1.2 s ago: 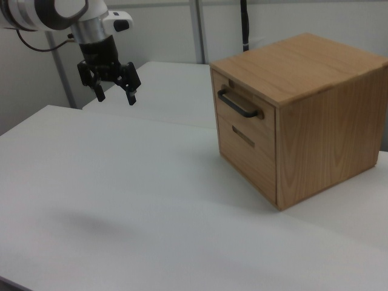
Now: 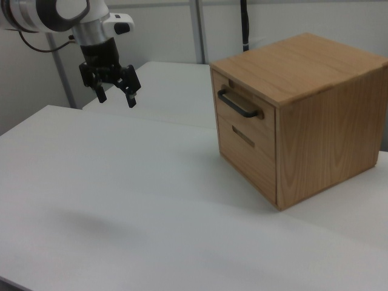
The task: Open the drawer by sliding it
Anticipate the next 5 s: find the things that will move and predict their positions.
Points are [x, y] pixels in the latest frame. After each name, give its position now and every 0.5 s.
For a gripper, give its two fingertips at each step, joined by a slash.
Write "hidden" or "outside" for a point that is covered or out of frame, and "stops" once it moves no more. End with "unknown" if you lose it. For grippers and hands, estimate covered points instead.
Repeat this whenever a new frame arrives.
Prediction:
wooden drawer with black handle: [278, 101] [278, 101] [278, 101] [278, 101] [278, 101] [278, 101] [275, 102] [265, 106] [248, 112] [232, 119] [217, 124]
gripper: [134, 107]/[107, 103] [132, 109]/[122, 95] [167, 100]/[177, 80] [198, 93]/[204, 82] [226, 106]/[232, 95] [232, 113]/[238, 103] [236, 111]/[239, 105] [220, 116]/[223, 111] [202, 123]/[206, 118] [183, 129]/[187, 124] [166, 134]/[170, 130]

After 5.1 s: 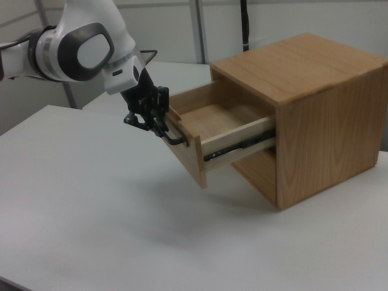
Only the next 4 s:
gripper: [163, 135]/[167, 131] [153, 135]/[159, 128] [139, 122]/[159, 98] [122, 108]/[130, 86] [119, 113]/[109, 101] [125, 110]/[105, 104] [121, 116]/[98, 112] stops

